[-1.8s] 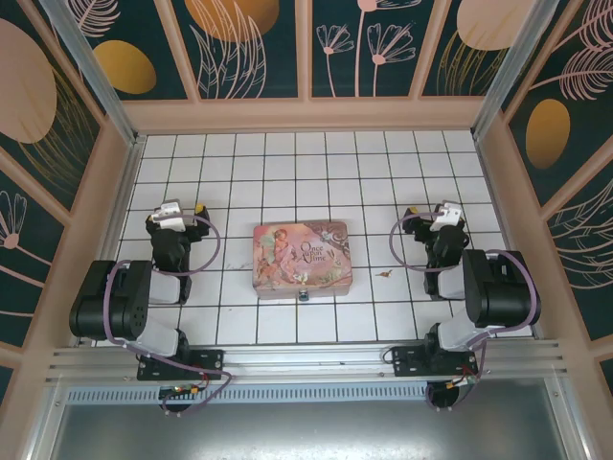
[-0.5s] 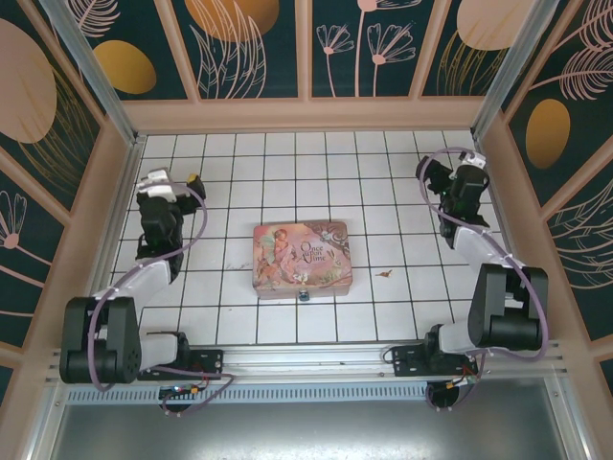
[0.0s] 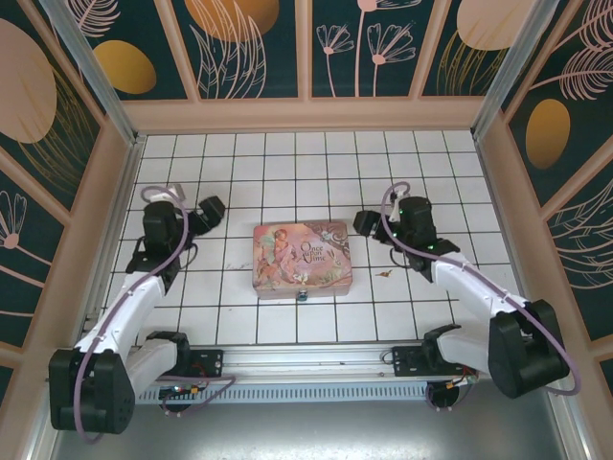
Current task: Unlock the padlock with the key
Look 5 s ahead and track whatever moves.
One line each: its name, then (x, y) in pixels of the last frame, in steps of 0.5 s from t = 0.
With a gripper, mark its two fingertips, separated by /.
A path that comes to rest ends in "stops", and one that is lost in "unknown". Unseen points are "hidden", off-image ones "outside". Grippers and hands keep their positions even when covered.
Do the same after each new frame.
pink illustrated tin box: (303, 260) (303, 260) (299, 255) (301, 243) (304, 231) stops
small blue padlock: (302, 296) (304, 296) (300, 292) (301, 278) (302, 264) (308, 260) (304, 260) (303, 261) (308, 260) (303, 261) (308, 260)
robot's left gripper: (196, 212)/(218, 200) (237, 246)/(257, 239) (251, 253)/(266, 247) (256, 226)/(273, 219) (258, 225)/(280, 217) (250, 211)/(276, 203) (249, 215)/(275, 207) (250, 219)/(276, 211) stops
robot's right gripper: (359, 218)/(382, 224) (337, 246)/(358, 251) (338, 243)/(343, 244) (339, 216)/(343, 218) (347, 212)/(366, 222) (369, 254)/(389, 261) (370, 260)/(389, 266) (367, 266)/(384, 270) (359, 278)/(377, 281) (363, 281)/(380, 282) (364, 281)/(368, 281)

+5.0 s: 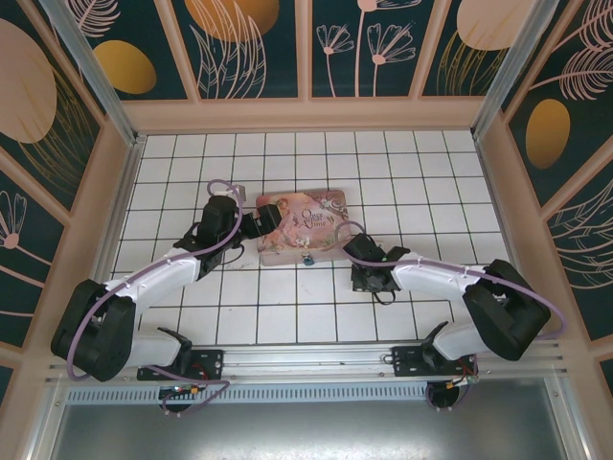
robot's left gripper: (251, 220)/(277, 212) (252, 220)/(278, 212) (258, 222)/(281, 213) (278, 214)/(287, 198) (285, 203)/(281, 183) (293, 199)/(285, 179) (295, 187)/(286, 171) (294, 187)/(287, 175) (292, 187)/(288, 180) (291, 187)/(291, 186) (300, 182)/(300, 181)
robot's right gripper: (364, 281)/(367, 281) (362, 279)/(363, 279) (353, 260)/(353, 260) (331, 214)/(331, 214) (308, 185)/(308, 185) (299, 178)/(299, 178) (293, 176)/(293, 176) (294, 180)/(294, 180) (298, 183)/(298, 183) (305, 188)/(314, 192) (332, 200)/(339, 206)

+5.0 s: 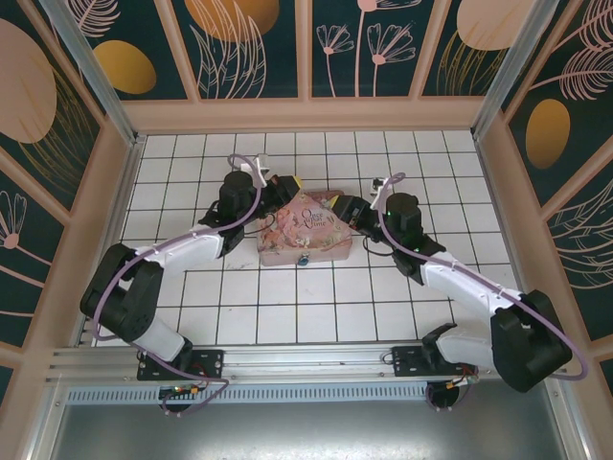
robot's left gripper: (300, 182)/(300, 181) (302, 178)/(303, 178) (309, 179)/(309, 179) (309, 184)/(309, 183) (310, 182)/(310, 182) (309, 182)/(310, 182) (290, 168)/(310, 164) (284, 170)/(304, 157) (292, 190)/(301, 177) (297, 194)/(304, 183) (299, 194)/(304, 186)
robot's right gripper: (332, 200)/(340, 205) (316, 199)/(323, 201) (313, 197)/(318, 198) (311, 196)/(314, 197) (308, 193)/(311, 194) (308, 193)/(308, 193) (310, 204)/(310, 204) (300, 204)/(300, 204) (311, 202)/(311, 202) (306, 203)/(306, 203) (302, 203)/(302, 203)

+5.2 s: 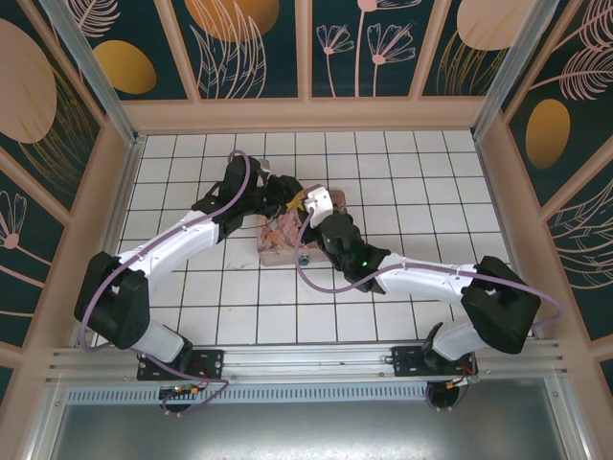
small metal key: (300, 200) (299, 201) (297, 197) (299, 185) (297, 179) stops
robot's left gripper: (299, 195)/(303, 188) (301, 191)/(301, 190) (299, 189)/(300, 189) (299, 169)/(299, 169) (296, 162)/(297, 162) (296, 163)/(297, 163) (295, 162)/(296, 162) (296, 165)/(296, 165) stops
robot's right gripper: (303, 202)/(303, 202) (302, 201)/(303, 201) (330, 186)/(346, 184) (325, 182)/(331, 185) (321, 177)/(322, 180) (309, 175)/(309, 177) (301, 180)/(301, 181) (298, 178)/(298, 180) stops

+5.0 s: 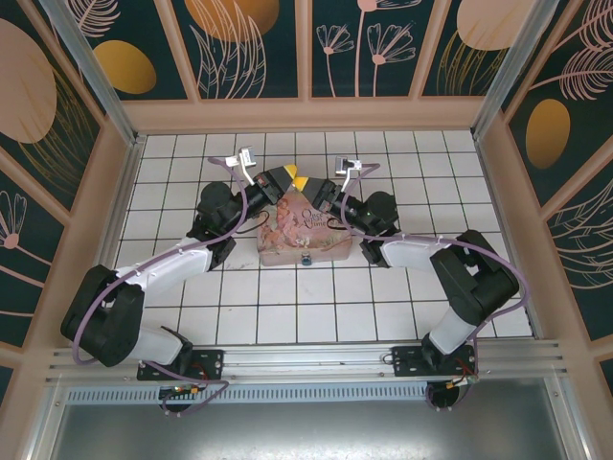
small metal key: (294, 180) (293, 180) (293, 181) (298, 185) (302, 189) (306, 193) (309, 202) (311, 210) (308, 210) stops
robot's left gripper: (294, 167)/(294, 167) (293, 166)/(294, 166) (293, 166)/(293, 166) (293, 166)/(293, 166) (288, 169)/(293, 167) (272, 191)/(290, 187) (285, 266)/(302, 268) (294, 269)/(309, 272) (296, 260)/(311, 265) (294, 259)/(309, 263) (299, 258)/(315, 263)
robot's right gripper: (296, 179)/(296, 179) (296, 180)/(296, 180) (296, 182)/(296, 183) (294, 180)/(294, 181) (296, 185)/(296, 185) (315, 195)/(315, 195) (318, 206)/(318, 206) (315, 212)/(315, 212) stops

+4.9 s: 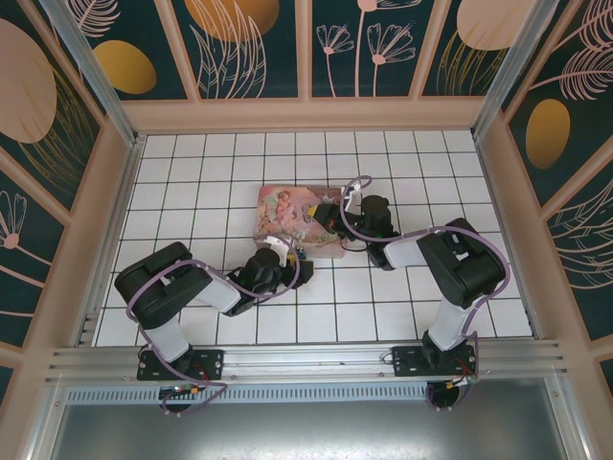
pink illustrated tin box: (301, 221) (301, 221) (299, 221) (299, 220) (298, 220) (297, 219) (296, 219) (296, 218) (298, 217) (302, 212) (306, 208)
small blue padlock: (302, 255) (305, 255) (301, 253) (298, 252) (298, 251) (297, 250) (296, 249) (295, 247) (297, 245) (303, 240) (308, 236)
small metal key: (306, 209) (306, 209) (304, 208) (304, 208) (303, 207) (302, 207) (301, 206) (300, 206) (305, 213) (319, 232) (332, 251)
robot's left gripper: (296, 258)/(312, 263) (304, 258)/(319, 262) (304, 256)/(319, 257) (299, 255)/(310, 254) (300, 254)/(308, 254) (299, 253)/(308, 253) (300, 252)/(305, 252) (300, 253)/(305, 252) (303, 254)/(307, 252) (307, 246)/(311, 245) (311, 241)/(315, 239)
robot's right gripper: (310, 211)/(310, 211) (310, 211)/(310, 211) (308, 210)/(308, 210) (307, 209)/(307, 210) (307, 209)/(307, 209) (306, 209)/(306, 209) (305, 209)/(305, 209) (305, 208)/(305, 208) (304, 207)/(304, 207) (320, 211)/(320, 211) (337, 253)/(337, 253)

